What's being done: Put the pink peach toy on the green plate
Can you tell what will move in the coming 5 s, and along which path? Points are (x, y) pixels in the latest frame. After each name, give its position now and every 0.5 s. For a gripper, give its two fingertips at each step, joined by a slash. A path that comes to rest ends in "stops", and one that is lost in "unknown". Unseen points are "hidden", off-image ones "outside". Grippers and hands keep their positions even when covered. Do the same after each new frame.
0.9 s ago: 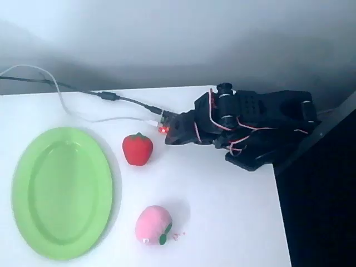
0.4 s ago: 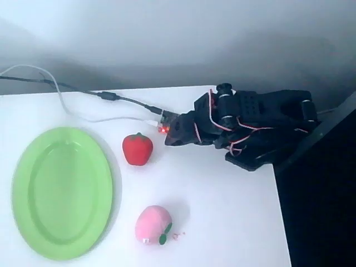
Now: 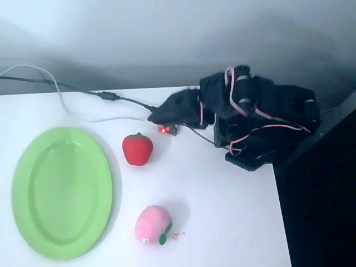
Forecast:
pink peach toy: (154, 225) (154, 225) (153, 230) (151, 242) (81, 169) (62, 181) (64, 185) (68, 180) stops
gripper: (135, 117)/(136, 117) (97, 197)/(146, 195) (127, 266)/(174, 252) outside (41, 172)/(48, 173) (24, 199)/(31, 198) (25, 195)/(77, 190) (25, 139)/(47, 143) (141, 134)/(141, 134) (161, 147)/(161, 147) (163, 145)/(163, 145)

